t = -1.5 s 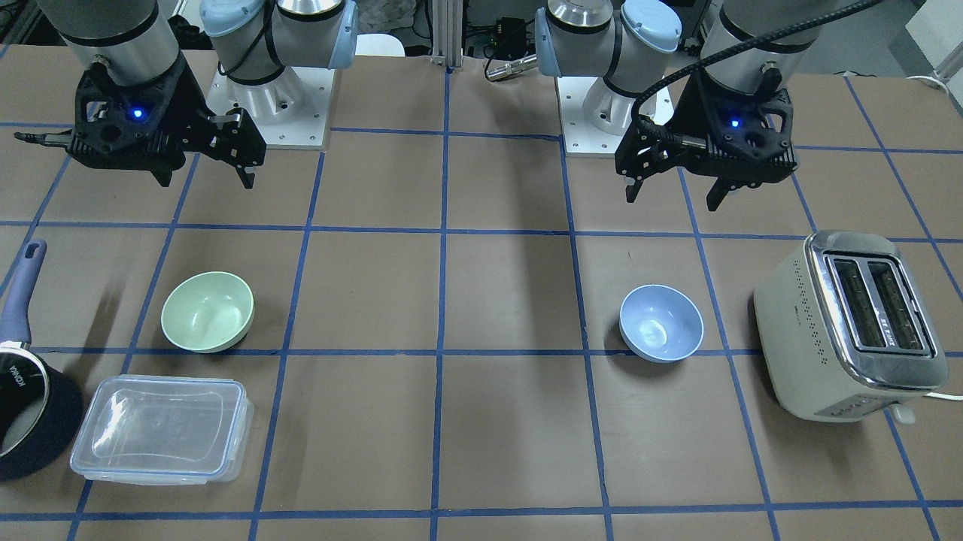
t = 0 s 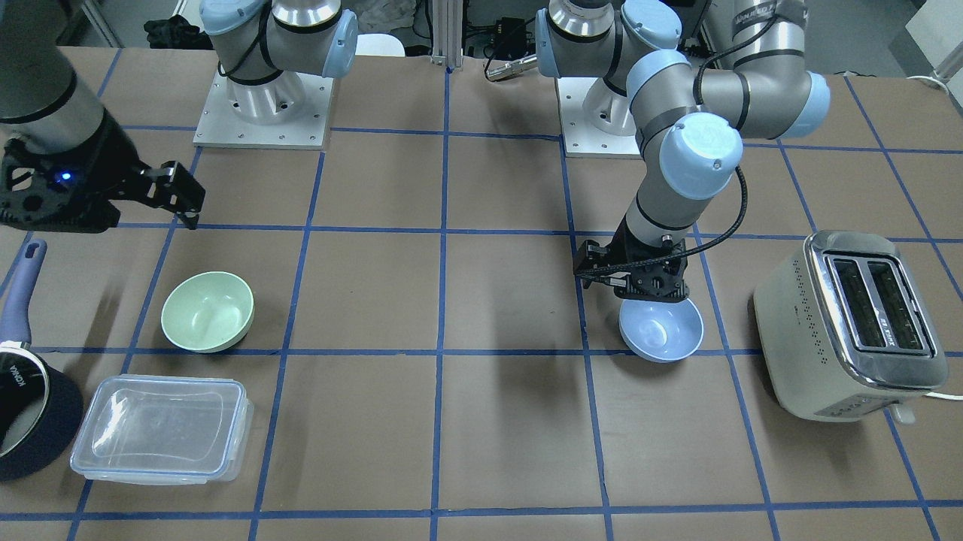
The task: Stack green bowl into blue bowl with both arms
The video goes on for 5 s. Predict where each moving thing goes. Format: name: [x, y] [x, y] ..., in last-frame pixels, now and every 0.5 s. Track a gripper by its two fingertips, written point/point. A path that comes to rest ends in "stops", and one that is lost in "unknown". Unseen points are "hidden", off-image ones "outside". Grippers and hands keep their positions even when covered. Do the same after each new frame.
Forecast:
green bowl: [208, 311] [208, 311] [208, 311] [208, 311] [206, 305] [204, 297] [186, 290] [208, 289] [283, 297] [359, 305] [429, 313]
blue bowl: [661, 323] [647, 324] [633, 325] [607, 325] [521, 325] [453, 328] [426, 331] stops
robot's left gripper: [643, 284]/[589, 280] [640, 305]/[589, 303] [625, 318]/[603, 318] [565, 323]/[562, 323] [444, 312]/[441, 312] [403, 324]/[400, 324] [433, 328]/[391, 327] [573, 328]/[507, 317] [661, 262]/[591, 251] [694, 211]/[617, 202] [702, 192]/[624, 183]
robot's right gripper: [195, 224]/[122, 221] [161, 276]/[94, 277] [178, 295]/[118, 299] [196, 300]/[141, 306] [196, 305]/[159, 310] [177, 303]/[175, 303] [143, 298]/[140, 298] [178, 295]/[175, 296] [312, 305]/[309, 306] [382, 317]/[380, 317] [389, 318]/[386, 318]

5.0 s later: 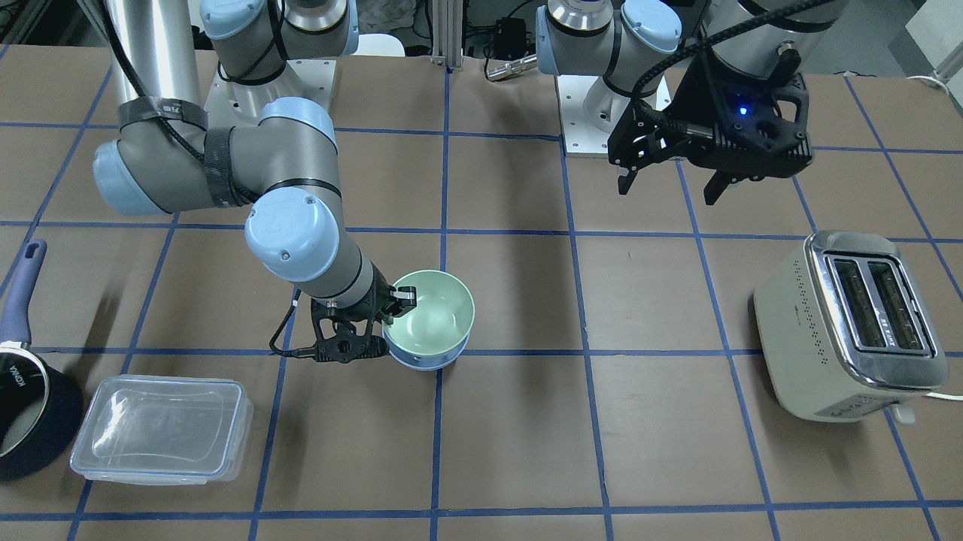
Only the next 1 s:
robot's right gripper: [389, 318]/[386, 318] [393, 322]/[363, 324] [315, 284]/[249, 280]

